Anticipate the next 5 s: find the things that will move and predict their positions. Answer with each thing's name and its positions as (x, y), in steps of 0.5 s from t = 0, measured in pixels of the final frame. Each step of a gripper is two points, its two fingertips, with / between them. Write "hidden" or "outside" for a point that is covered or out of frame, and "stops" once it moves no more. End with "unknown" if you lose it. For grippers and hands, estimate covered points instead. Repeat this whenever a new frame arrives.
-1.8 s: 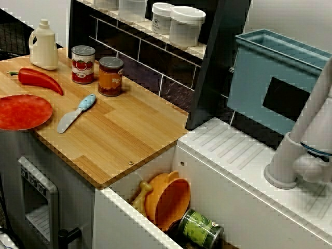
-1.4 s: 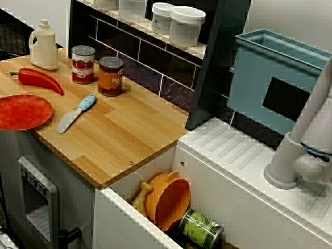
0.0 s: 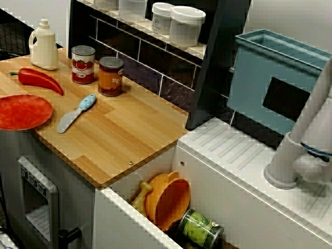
black robot gripper: outside outside (13, 1)/(33, 7) (20, 2)/(40, 10) (26, 4)/(47, 13) (27, 4)/(47, 14) (29, 9)/(49, 19) (33, 17)/(53, 28) (36, 20)/(56, 30) (48, 22)/(71, 32) (51, 25)/(74, 35)

